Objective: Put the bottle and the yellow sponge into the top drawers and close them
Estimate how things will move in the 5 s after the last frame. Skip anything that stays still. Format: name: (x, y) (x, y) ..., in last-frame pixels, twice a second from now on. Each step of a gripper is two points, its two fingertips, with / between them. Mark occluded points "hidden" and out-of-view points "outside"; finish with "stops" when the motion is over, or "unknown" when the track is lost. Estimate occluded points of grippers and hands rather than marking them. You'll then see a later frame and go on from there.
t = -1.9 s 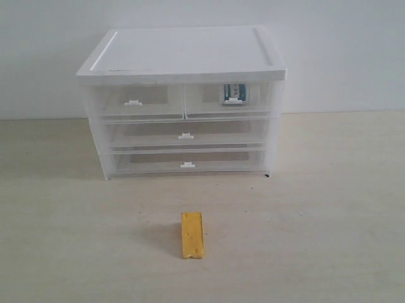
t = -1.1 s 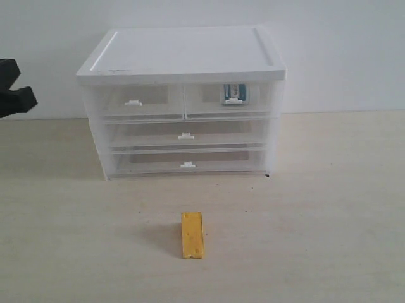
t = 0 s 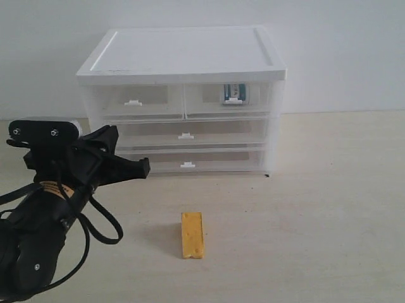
small clear plastic drawer: (139, 98) (139, 98) (139, 98) (139, 98) (139, 98) (139, 98) (139, 98) (139, 98) (136, 103) (132, 112) (128, 119)
robot's left gripper: (110, 133)/(113, 134) (120, 128)/(146, 131) (110, 107)/(151, 109) (114, 111)/(153, 111) (107, 109)/(146, 108) (105, 100)/(142, 100) (110, 98)/(146, 97) (112, 101)/(144, 102) (121, 106)/(140, 107) (117, 124)/(138, 125) (115, 137)/(136, 138)

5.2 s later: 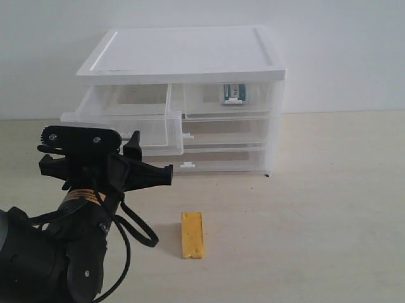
robot's left gripper: (114, 137)/(136, 139) (98, 140)/(147, 142) (109, 168)/(156, 181) (182, 200)/(185, 203) (178, 231)/(184, 235) (181, 217)/(207, 225) (167, 224)/(223, 233) (162, 222)/(215, 229) (167, 227)/(218, 236) (181, 228)/(212, 234) (190, 231)/(212, 238)

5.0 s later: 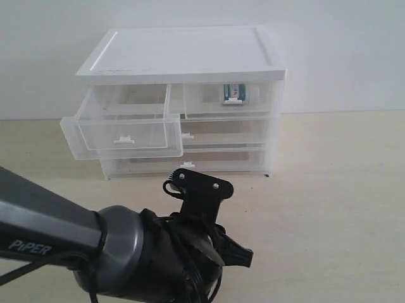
yellow wedge sponge: hidden (289, 227) (336, 219) (271, 152) (188, 76) (154, 74) (125, 89) (114, 97) (129, 105) (132, 109) (135, 129)
robot's left gripper: (190, 231)/(212, 238) (272, 211)/(295, 234) (363, 163)/(388, 198) (240, 90)/(255, 116) (150, 70)/(168, 94) (144, 64)/(164, 83) (124, 84)/(128, 107) (110, 78)/(113, 97) (125, 96)/(129, 113) (126, 93)/(130, 110) (124, 80)/(131, 103)

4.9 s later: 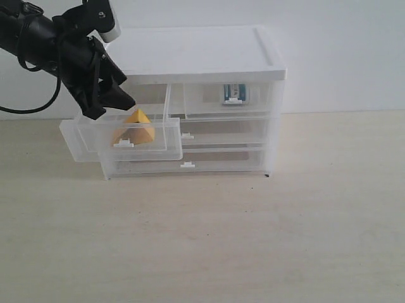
yellow wedge sponge: (135, 129) (135, 129) (135, 129) (135, 129) (135, 129) (136, 126) (140, 116) (141, 107) (142, 101) stops
small clear plastic drawer: (126, 125) (126, 125) (126, 125) (126, 125) (126, 125) (127, 123) (131, 114) (133, 107) (135, 102) stops
robot's left gripper: (124, 83)/(131, 106) (113, 61)/(116, 66) (98, 114)/(96, 138) (91, 111)/(85, 140) (108, 116)/(104, 144) (112, 134)/(111, 136) (117, 115)/(117, 118) (117, 111)/(117, 114) (115, 96)/(116, 105) (114, 94)/(114, 126) (90, 12)/(99, 50)

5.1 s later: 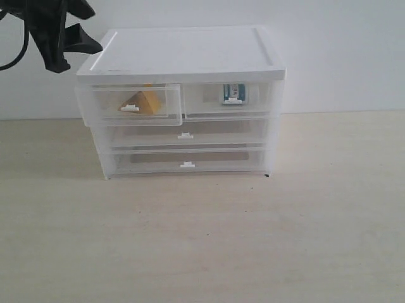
robot's left gripper: (91, 22)/(96, 52) (112, 107)/(112, 109) (121, 104)/(121, 105) (55, 74)/(57, 75) outside outside outside outside outside outside outside

